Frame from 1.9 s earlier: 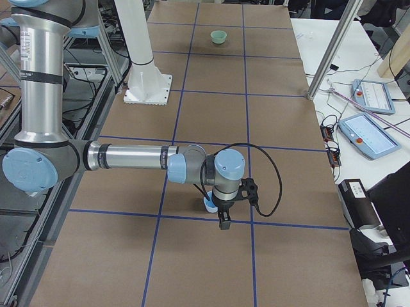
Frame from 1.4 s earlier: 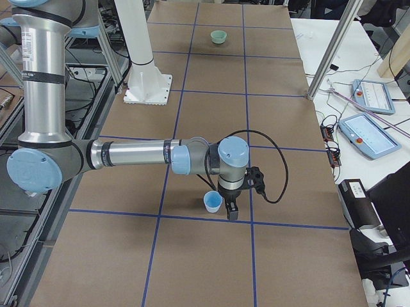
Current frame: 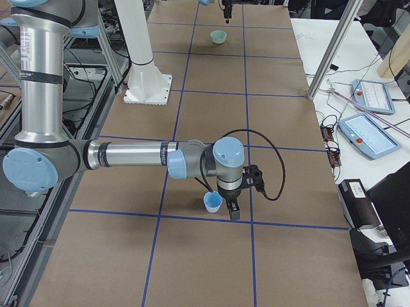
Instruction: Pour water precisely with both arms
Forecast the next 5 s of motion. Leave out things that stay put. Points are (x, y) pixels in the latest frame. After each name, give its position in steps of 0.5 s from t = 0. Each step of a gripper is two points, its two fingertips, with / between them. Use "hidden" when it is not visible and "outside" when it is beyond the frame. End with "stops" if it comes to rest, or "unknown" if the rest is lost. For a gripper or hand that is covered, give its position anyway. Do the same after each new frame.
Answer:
pale green bowl: (218, 37) (218, 37) (223, 40) (227, 44) (232, 47) (232, 71) (229, 87) (228, 91) stops
robot's left gripper: (231, 20)/(228, 24) (225, 28)/(222, 33) (223, 34)/(222, 36) (223, 37)/(223, 37) (233, 44)/(233, 44) (234, 66)/(234, 66) (231, 84)/(231, 85) (232, 83)/(230, 86) (243, 60)/(240, 65) (254, 28)/(248, 34) outside/(250, 6)
robot's right gripper: (227, 195)/(233, 217) (225, 196)/(231, 218) (225, 196)/(231, 218) (225, 197)/(231, 218) (224, 197)/(230, 219) (224, 197)/(230, 219) (224, 197)/(230, 219) (224, 196)/(230, 218) (230, 183)/(232, 205) (234, 160)/(232, 181) (233, 152)/(226, 170)

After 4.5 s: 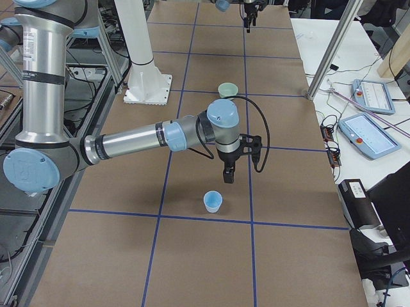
light blue cup: (213, 201) (213, 201) (213, 201) (213, 201) (213, 201) (213, 201) (213, 202) (212, 202) (212, 203) (218, 198) (226, 193)
robot's left gripper: (253, 30)/(248, 36) (256, 0)/(250, 7) outside outside outside outside outside outside outside outside outside
robot's right gripper: (234, 161)/(232, 182) (233, 152)/(227, 170) (222, 157)/(215, 174) (212, 164)/(203, 179) (211, 173)/(199, 187) (212, 185)/(199, 199) (215, 189)/(202, 203) (217, 197)/(204, 210) (218, 201)/(205, 215) (220, 206)/(210, 216) (227, 202)/(219, 213)

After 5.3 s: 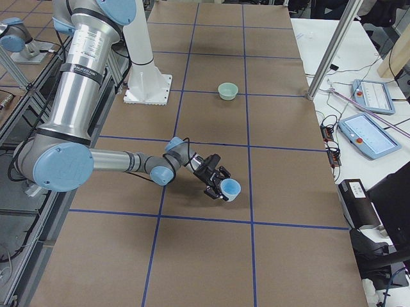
light blue cup: (230, 189) (236, 162) (243, 134) (241, 116) (233, 104) (227, 96) (226, 94) (224, 92) (223, 89) (222, 86) (221, 83)
robot's right gripper: (234, 190)/(228, 201) (245, 161)/(243, 172) (245, 135)/(247, 144) (239, 113)/(245, 120) (226, 103)/(235, 108) (223, 96)/(232, 102) (222, 92)/(230, 97) (220, 91)/(228, 95) (217, 88)/(225, 93) (215, 86)/(222, 90) (217, 84)/(224, 87)

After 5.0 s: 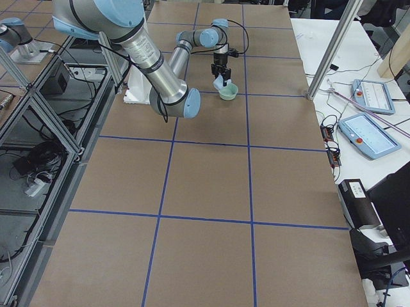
light blue cup: (221, 82) (221, 79) (220, 75) (220, 73) (220, 72) (222, 73) (228, 78) (234, 92) (239, 107) (240, 130) (240, 145)
robot's right gripper: (217, 84)/(224, 87) (216, 80)/(223, 83) (214, 79)/(222, 80) (214, 76)/(222, 76) (215, 77)/(222, 77) (217, 75)/(224, 75) (224, 80)/(231, 82) (229, 91)/(235, 95) (236, 106)/(242, 112) (235, 127)/(241, 136) (239, 150)/(244, 160)

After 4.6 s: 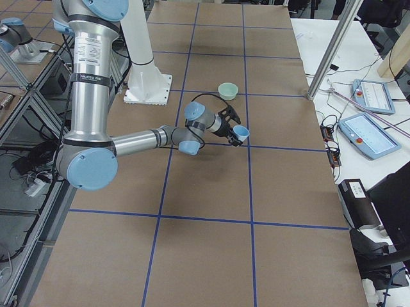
light blue cup: (240, 135) (240, 148) (241, 160) (239, 166) (238, 167) (238, 167) (238, 167) hidden hidden hidden hidden
robot's left gripper: outside outside outside outside outside outside outside (248, 3)/(245, 7) (248, 24)/(247, 27) (242, 47)/(242, 52) (230, 69)/(231, 76)
robot's right gripper: (236, 133)/(241, 142) (240, 152)/(245, 163) (241, 160)/(245, 171) (240, 156)/(245, 171) (244, 154)/(250, 170) (263, 154)/(269, 172) (274, 160)/(280, 179) (268, 181)/(274, 201) (253, 201)/(261, 222) (239, 213)/(244, 236) (236, 215)/(240, 238)

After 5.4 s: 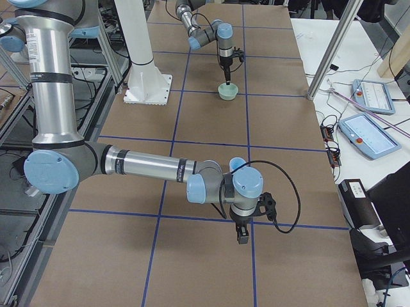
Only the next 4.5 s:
pale green bowl: (228, 91) (228, 90) (229, 88) (230, 83) (233, 68) (236, 52) (235, 42) (232, 37) stops
robot's left gripper: (226, 78)/(228, 86) (227, 83)/(227, 87) (227, 85)/(227, 85) (230, 80)/(230, 80) (236, 65)/(236, 66) (240, 44)/(240, 44) (235, 35)/(235, 36) (234, 32)/(234, 32) (235, 32)/(234, 32) (243, 19)/(238, 24)

